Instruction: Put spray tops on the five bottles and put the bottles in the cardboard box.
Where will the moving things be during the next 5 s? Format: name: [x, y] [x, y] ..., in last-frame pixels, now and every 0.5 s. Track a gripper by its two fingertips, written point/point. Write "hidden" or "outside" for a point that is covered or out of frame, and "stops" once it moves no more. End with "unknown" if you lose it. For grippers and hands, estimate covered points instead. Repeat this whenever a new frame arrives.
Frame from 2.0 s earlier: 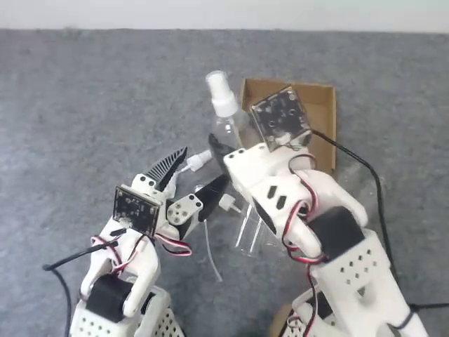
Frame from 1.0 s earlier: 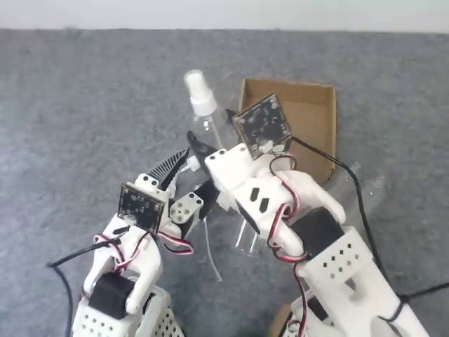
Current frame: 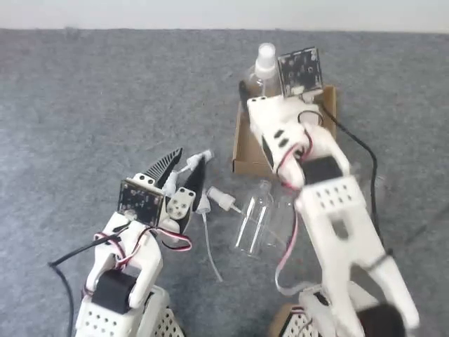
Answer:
clear bottle with white spray top: [264, 84] [269, 72] [267, 81] [267, 83] [267, 84] [268, 85] [270, 87] [271, 88] [271, 88] hidden [271, 88]
left gripper: [182, 147]/[204, 156] [182, 146]/[187, 147] stops
right gripper: [241, 81]/[279, 74] [250, 69]/[284, 67] [253, 87]/[283, 84] [253, 88]/[283, 85] [253, 89]/[285, 85] [253, 89]/[288, 85] [253, 89]/[296, 85] [253, 86]/[298, 82] [251, 74]/[299, 72] [252, 82]/[303, 78] [289, 107]/[341, 105]

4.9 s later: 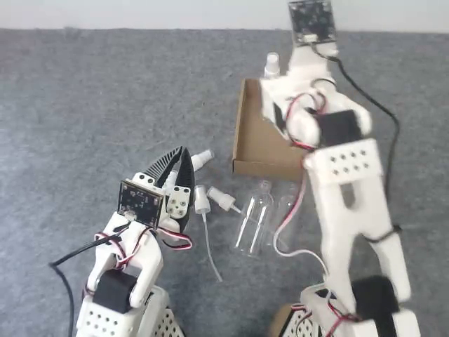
clear plastic bottle: hidden [366, 204] [366, 204] hidden [379, 212] [387, 213] [390, 214] [391, 215] [392, 216] [391, 217] [389, 218]
left gripper: [182, 146]/[187, 147] [182, 146]/[187, 147] [182, 146]/[187, 147] [182, 146]/[187, 147] [163, 137]/[168, 138] [168, 149]/[178, 154] [176, 153]/[188, 159] [182, 152]/[194, 160] [188, 152]/[201, 161] [181, 155]/[192, 164] [173, 159]/[183, 166]
right gripper: [270, 95]/[324, 90] [363, 154]/[410, 165] [354, 179]/[395, 194] [350, 190]/[389, 205] [366, 203]/[400, 221] [379, 213]/[413, 220] [382, 216]/[417, 220] [383, 218]/[418, 220] [384, 220]/[420, 221] [381, 217]/[418, 218] [378, 215]/[416, 216]

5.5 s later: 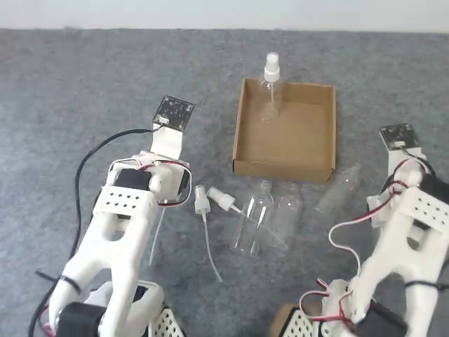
clear plastic bottle: [387, 219] [378, 222] [369, 225] [365, 226] [378, 223] [390, 221] hidden hidden hidden hidden hidden
left gripper: [166, 163]/[175, 168] [166, 163]/[175, 168] [166, 163]/[175, 168] [166, 163]/[175, 168] [166, 163]/[175, 168] [166, 163]/[175, 168] [166, 163]/[175, 168] [166, 163]/[175, 168] [166, 163]/[175, 168] [160, 146]/[170, 151] [153, 125]/[165, 129]
right gripper: [375, 213]/[414, 213] [368, 215]/[406, 214] [361, 217]/[398, 216] [351, 224]/[388, 223] [363, 233]/[399, 233] [378, 232]/[414, 233] [375, 230]/[411, 231] [372, 231]/[405, 233] [370, 233]/[400, 235] [338, 209]/[369, 207] [299, 178]/[332, 171]

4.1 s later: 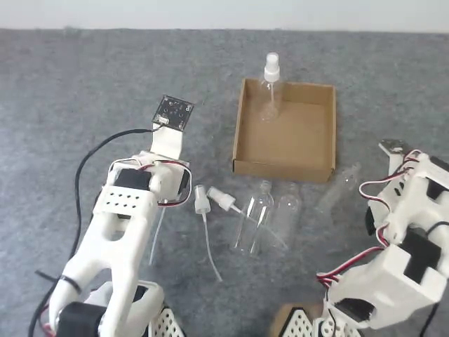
clear plastic bottle: hidden hidden hidden hidden [208, 197] [208, 199] [208, 201] [210, 197] [213, 193] [216, 185] [216, 186]
white spray top with tube: hidden hidden hidden hidden [112, 105] [136, 103] [155, 110] [166, 117] [176, 123] [182, 129] [188, 148]
left gripper: [166, 163]/[175, 168] [159, 142]/[169, 147] [152, 121]/[163, 125] [120, 99]/[137, 98] [88, 77]/[111, 70] [110, 68]/[132, 61] [134, 76]/[154, 70] [147, 83]/[167, 78] [158, 89]/[177, 85] [164, 97]/[184, 94] [173, 121]/[192, 118]
right gripper: [370, 234]/[398, 236] [330, 203]/[362, 200] [291, 172]/[325, 164] [242, 184]/[274, 170] [194, 196]/[223, 176] [183, 198]/[214, 176] [181, 198]/[213, 176] [184, 195]/[215, 173] [188, 191]/[219, 169] [192, 184]/[222, 162] [192, 182]/[222, 160]

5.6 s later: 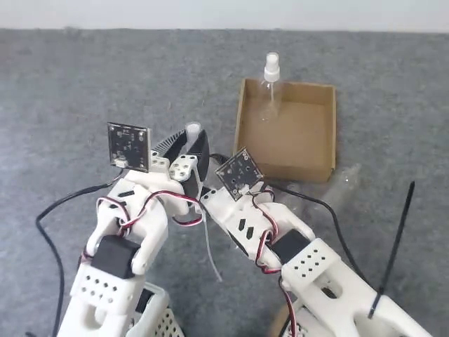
clear plastic bottle: [212, 185] [212, 182] [212, 182] [212, 182] [230, 163] [246, 137] [240, 149] [256, 158] [295, 128] [312, 105] [311, 95]
white spray top with tube: [199, 153] [202, 154] [203, 155] [203, 155] [225, 135] [244, 104] [235, 117] [255, 132] [300, 111] [316, 89] [315, 78]
left gripper: [185, 129]/[204, 130] [179, 122]/[211, 127] [158, 116]/[191, 121] [150, 123]/[183, 127] [161, 139]/[191, 143] [199, 158]/[236, 174] [210, 161]/[249, 181] [211, 160]/[251, 182] [208, 159]/[247, 178] [195, 153]/[222, 161] [192, 151]/[196, 153]
right gripper: [187, 176]/[212, 154] [188, 170]/[214, 150] [188, 169]/[213, 150] [188, 169]/[213, 150] [209, 149]/[239, 133] [225, 121]/[260, 108] [217, 134]/[252, 120] [234, 140]/[271, 129] [276, 112]/[314, 109] [296, 94]/[330, 93] [295, 77]/[328, 78]

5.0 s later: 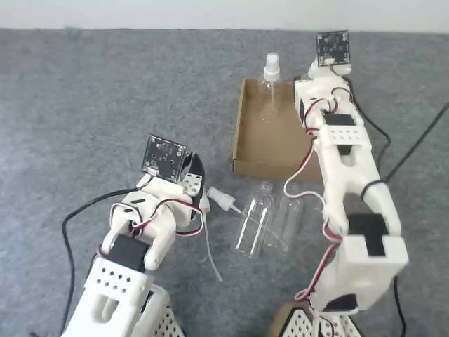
clear plastic bottle: [311, 95] [314, 99] [314, 99] [314, 99] [314, 99] hidden hidden [316, 103] stops
right gripper: [295, 77]/[328, 78] [299, 81]/[330, 82] [299, 81]/[330, 82] [299, 81]/[330, 82] [299, 81]/[334, 81] [301, 80]/[348, 78] [302, 77]/[352, 76] [305, 67]/[355, 65] [310, 56]/[363, 52] [320, 61]/[379, 58] [330, 95]/[391, 93]

